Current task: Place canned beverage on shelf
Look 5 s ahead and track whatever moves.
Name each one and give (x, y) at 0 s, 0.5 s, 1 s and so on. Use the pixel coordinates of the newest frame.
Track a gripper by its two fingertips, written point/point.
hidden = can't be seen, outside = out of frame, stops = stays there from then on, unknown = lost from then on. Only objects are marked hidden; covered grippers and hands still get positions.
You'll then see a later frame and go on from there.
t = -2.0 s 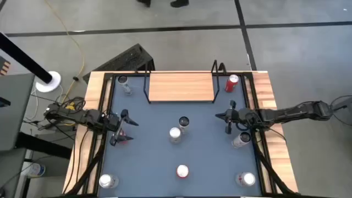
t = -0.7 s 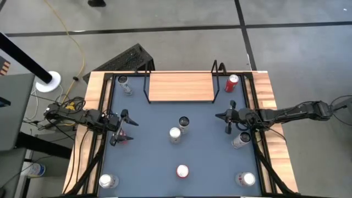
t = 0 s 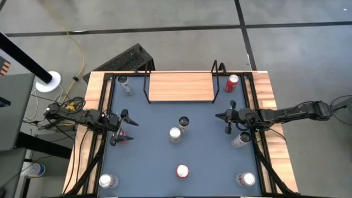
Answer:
robot's left gripper: (138, 126)/(133, 138) (138, 126)/(133, 138) (139, 124)/(134, 136) (136, 108)/(137, 119) (135, 108)/(134, 121) (149, 108)/(150, 123) (174, 111)/(177, 126) (185, 114)/(188, 128) (183, 111)/(186, 125) (149, 84)/(158, 95) (134, 73)/(145, 81)
robot's right gripper: (216, 115)/(216, 115) (216, 115)/(216, 115) (216, 115)/(216, 115) (214, 105)/(214, 105) (217, 106)/(217, 106) (203, 124)/(202, 120) (210, 136)/(208, 132) (213, 141)/(212, 136) (213, 141)/(212, 136) (213, 141)/(212, 136) (209, 138)/(208, 134)

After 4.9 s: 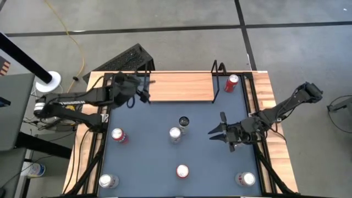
robot's left gripper: (138, 74)/(148, 83) (123, 69)/(134, 73) (122, 71)/(133, 77) (124, 73)/(133, 80) (122, 71)/(131, 80) (121, 73)/(129, 81) (121, 76)/(129, 83) (123, 79)/(130, 86) (119, 82)/(127, 85) (121, 86)/(129, 89) (121, 85)/(130, 89)
robot's right gripper: (210, 138)/(208, 134) (205, 124)/(204, 120) (204, 119)/(204, 114) (204, 118)/(204, 114) (205, 119)/(204, 115) (205, 119)/(204, 115) (205, 121)/(204, 116) stops

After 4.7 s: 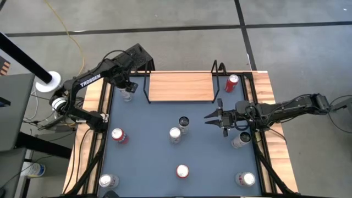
robot's left gripper: (121, 86)/(130, 89) (121, 84)/(129, 88) (126, 79)/(133, 85) (126, 77)/(131, 85) (118, 80)/(122, 90) (121, 78)/(124, 88) (122, 81)/(124, 91) (118, 81)/(123, 89) (121, 82)/(127, 90) (119, 86)/(126, 92) (120, 85)/(126, 90)

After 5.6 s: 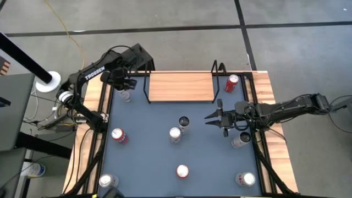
silver beverage can: (124, 92) (124, 92) (124, 92) (124, 92) (124, 92) (124, 92) (126, 90) (136, 80) (146, 70) (153, 70) (159, 77)
robot's left gripper: (117, 87)/(126, 90) (117, 85)/(125, 91) (119, 84)/(125, 92) (120, 82)/(126, 91) (119, 84)/(123, 94) (121, 86)/(124, 93) (118, 83)/(122, 91) (123, 64)/(128, 72) (139, 56)/(143, 65) (151, 67)/(153, 76) (155, 76)/(157, 84)

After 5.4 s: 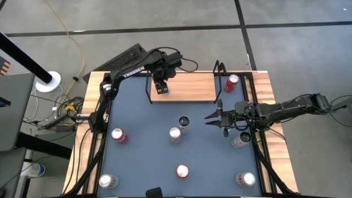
silver beverage can: (164, 83) (164, 88) (163, 87) (161, 86) (161, 82) (159, 80) stops
robot's left gripper: (159, 79)/(160, 87) (160, 80)/(161, 88) (160, 80)/(162, 88) (159, 76)/(162, 86) (160, 71)/(162, 82) (160, 67)/(162, 78) (160, 68)/(162, 78) (159, 69)/(160, 78) (160, 69)/(161, 77) (167, 66)/(168, 75) (160, 69)/(161, 78)

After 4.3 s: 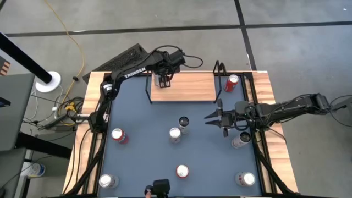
robot's left gripper: (164, 68)/(165, 76) (165, 64)/(166, 73) (161, 74)/(161, 80) (161, 78)/(161, 79) (160, 82)/(160, 82) (159, 79)/(159, 79) (162, 75)/(162, 75) (158, 82)/(158, 82) (157, 80)/(157, 80) (158, 78)/(158, 78) (159, 77)/(159, 77)

